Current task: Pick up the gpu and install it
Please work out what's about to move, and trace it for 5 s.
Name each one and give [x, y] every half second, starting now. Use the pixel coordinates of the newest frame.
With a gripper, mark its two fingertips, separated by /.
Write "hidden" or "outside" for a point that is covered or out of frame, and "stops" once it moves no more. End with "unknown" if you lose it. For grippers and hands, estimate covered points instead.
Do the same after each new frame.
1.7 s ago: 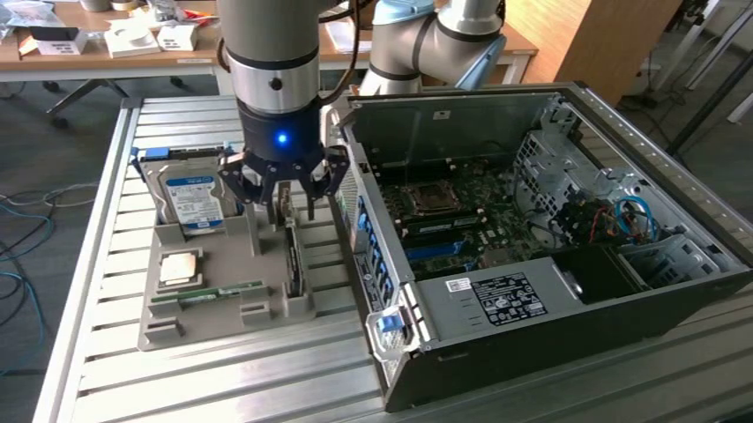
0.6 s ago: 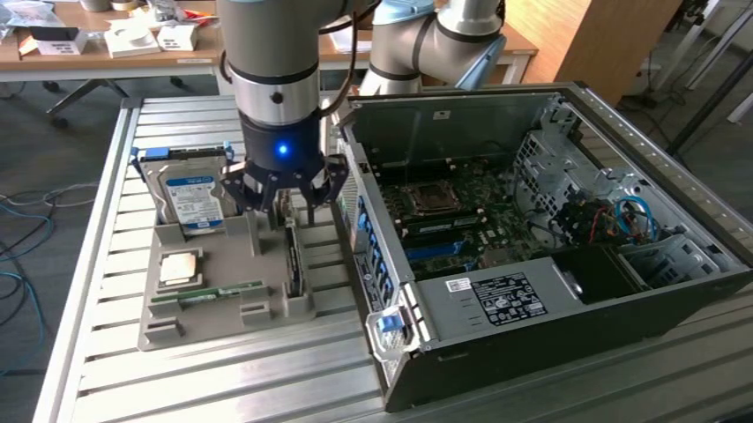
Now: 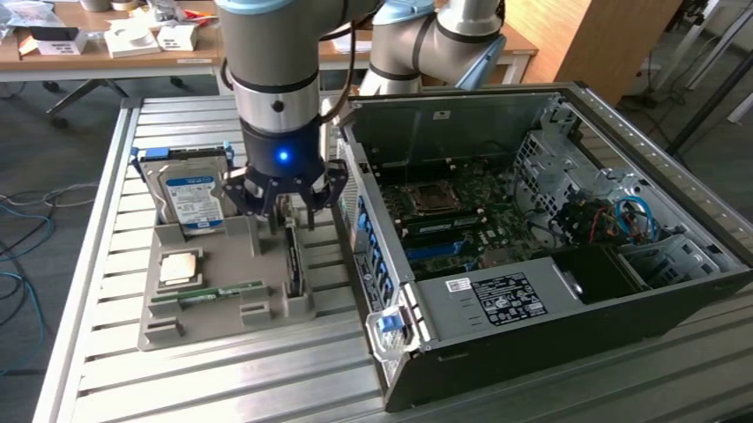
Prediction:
black two-finger gripper: [273, 233]/[311, 229] [273, 236]/[311, 232] [273, 238]/[312, 234] [274, 240]/[312, 236] [274, 241]/[312, 238] [274, 242]/[312, 239] [274, 244]/[312, 240] stops

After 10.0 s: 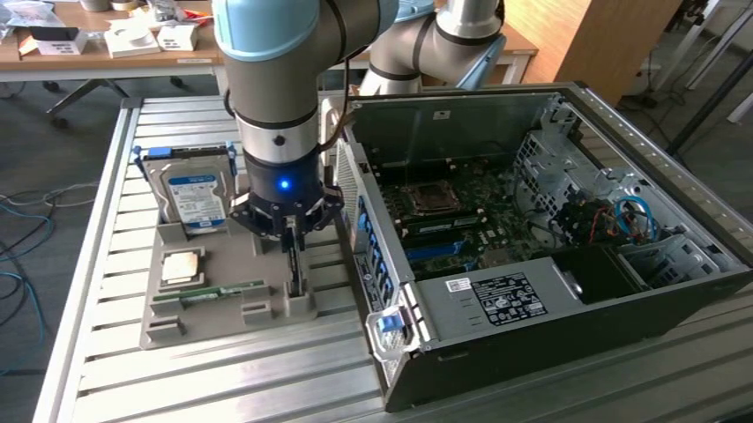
graphics card: [291, 244] [291, 244] [291, 244] [291, 244] [291, 244] [291, 243] [290, 237] [290, 229] [289, 224] stops
black two-finger gripper: [285, 251]/[302, 249] [285, 251]/[302, 249] [285, 251]/[302, 249] [285, 251]/[302, 249] [285, 251]/[302, 249] [285, 250]/[302, 248] [284, 242]/[301, 240] [284, 234]/[301, 232] [282, 229]/[300, 226] stops

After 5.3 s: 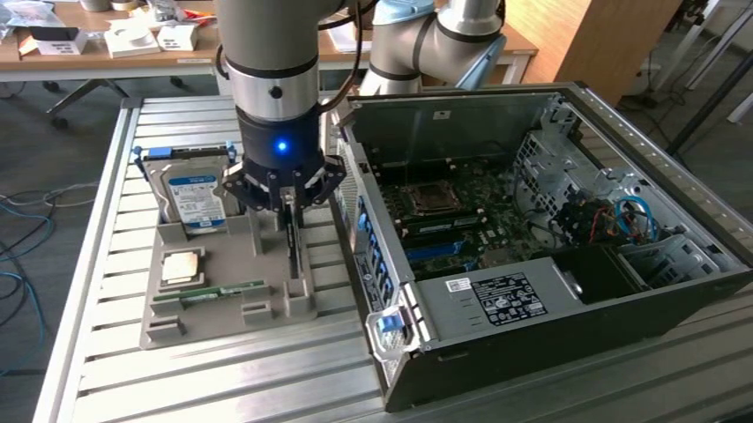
graphics card: [289, 223] [289, 219] [289, 214] [289, 209] [289, 202] [288, 195] [288, 188] [288, 180] [287, 172] [286, 165] [286, 160]
black two-finger gripper: [282, 228]/[300, 226] [282, 223]/[300, 221] [281, 219]/[299, 217] [281, 214]/[299, 211] [280, 206]/[299, 203] [280, 198]/[299, 196] [279, 192]/[298, 189] [278, 183]/[298, 181] [278, 176]/[298, 174] [277, 169]/[297, 166] [276, 163]/[296, 160]

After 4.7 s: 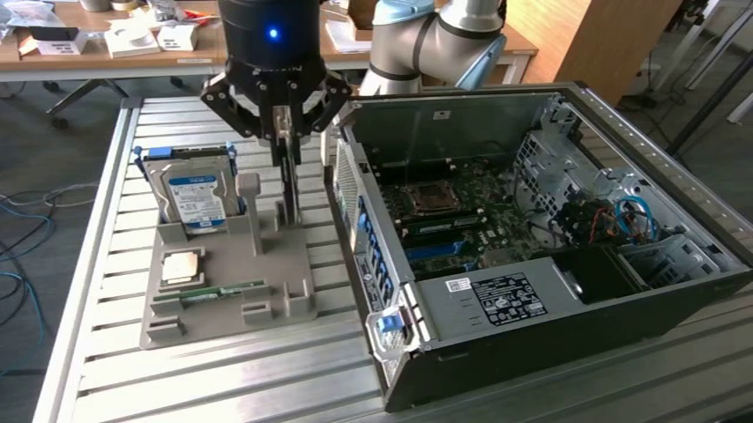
graphics card: [286, 162] [286, 158] [286, 154] [286, 148] [285, 144] [285, 141] [284, 139] [284, 136] [284, 134] [292, 133] [302, 132]
black two-finger gripper: [277, 166]/[296, 163] [276, 161]/[296, 159] [275, 156]/[296, 154] [275, 151]/[296, 148] [274, 147]/[295, 145] [274, 145]/[295, 143] [274, 142]/[295, 140] [273, 139]/[295, 137] [273, 136]/[295, 134] [281, 135]/[303, 134] [290, 135]/[312, 133]

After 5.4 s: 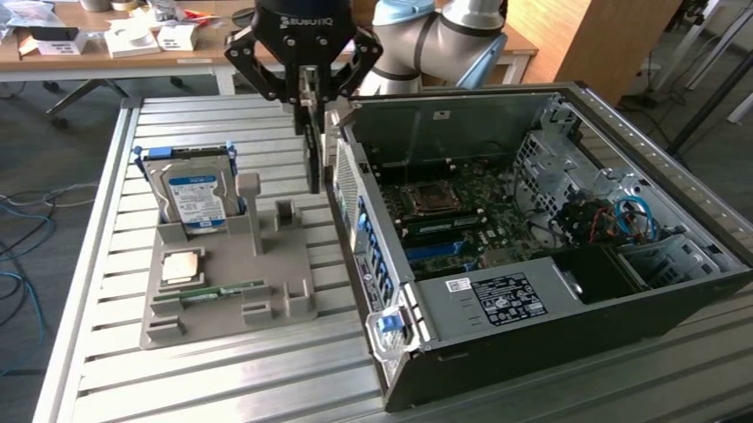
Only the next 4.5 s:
graphics card: [312, 132] [324, 130] [335, 129] [347, 128] [358, 127] [370, 125] [381, 124] [391, 124] [402, 123] [409, 122]
black two-finger gripper: [299, 134]/[321, 132] [311, 133]/[332, 131] [322, 132]/[343, 130] [333, 131]/[354, 129] [345, 130]/[365, 128] [356, 129]/[376, 127] [367, 128]/[387, 126] [377, 127]/[397, 125] [388, 126]/[408, 124] [395, 125]/[415, 123]

